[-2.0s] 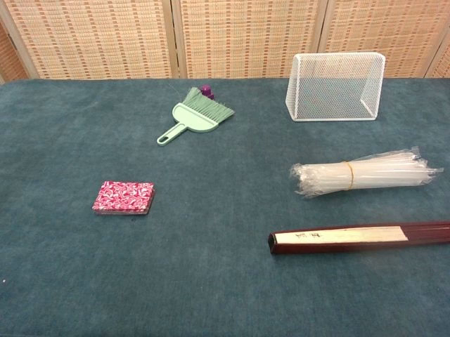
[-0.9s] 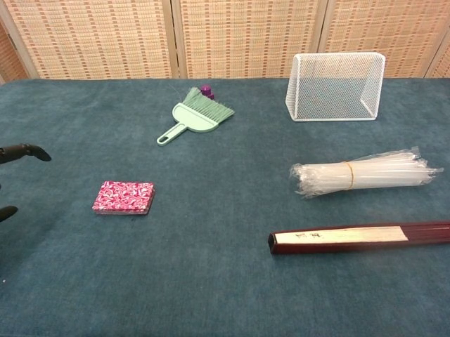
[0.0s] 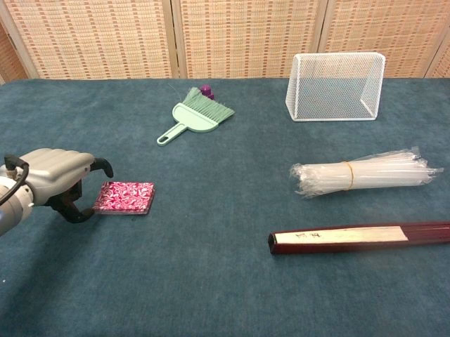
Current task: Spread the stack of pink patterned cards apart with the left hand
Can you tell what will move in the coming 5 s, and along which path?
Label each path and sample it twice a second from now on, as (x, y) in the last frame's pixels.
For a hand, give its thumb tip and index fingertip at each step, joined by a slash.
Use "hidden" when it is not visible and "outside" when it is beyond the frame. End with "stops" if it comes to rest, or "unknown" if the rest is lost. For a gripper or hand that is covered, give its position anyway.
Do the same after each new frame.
pink patterned card packet: (124, 196) (127, 194) (127, 194) (127, 194) (127, 194) (127, 193) (123, 193) (99, 184) (62, 176) (48, 184) (48, 184)
left robot hand: (93, 211)/(111, 176) (101, 211)/(115, 178) (101, 213)/(117, 172) (115, 216)/(127, 176) (122, 214)/(131, 178) (123, 211)/(130, 180) (119, 209)/(126, 180) (92, 199)/(103, 170) (53, 189)/(67, 158) (37, 195)/(54, 158) (63, 200)/(80, 161)

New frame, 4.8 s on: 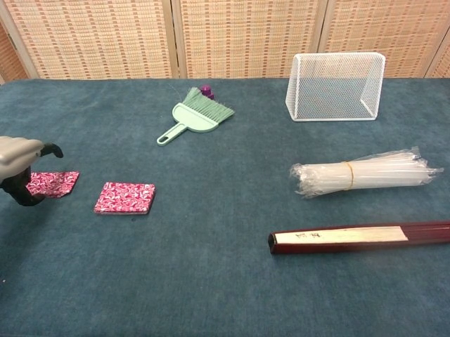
pink patterned card packet: (124, 198) (124, 198) (125, 198) (125, 197) (125, 197) (127, 197) (129, 197) (130, 198) (133, 199) (135, 199) (91, 195)
left robot hand: (44, 197)/(60, 157) (91, 206)/(109, 168) (104, 210)/(116, 175) (112, 211)/(121, 180) (112, 210)/(121, 181) (113, 210)/(123, 182) (116, 212)/(127, 182) (118, 212)/(130, 176) (121, 213)/(133, 177) (124, 214)/(135, 183) (78, 210)/(92, 178)

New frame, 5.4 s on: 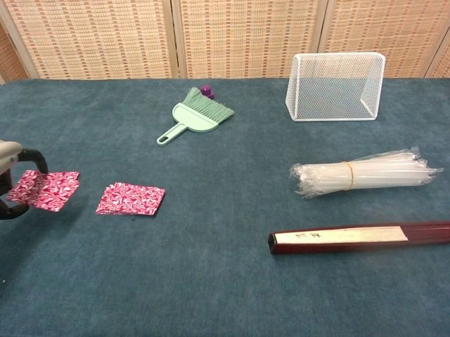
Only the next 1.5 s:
pink patterned card packet: (43, 190) (10, 215) (14, 219) (14, 219)
left robot hand: (27, 206)/(45, 173) (0, 229)/(8, 193) (0, 228)/(12, 184) (0, 209)/(1, 161)

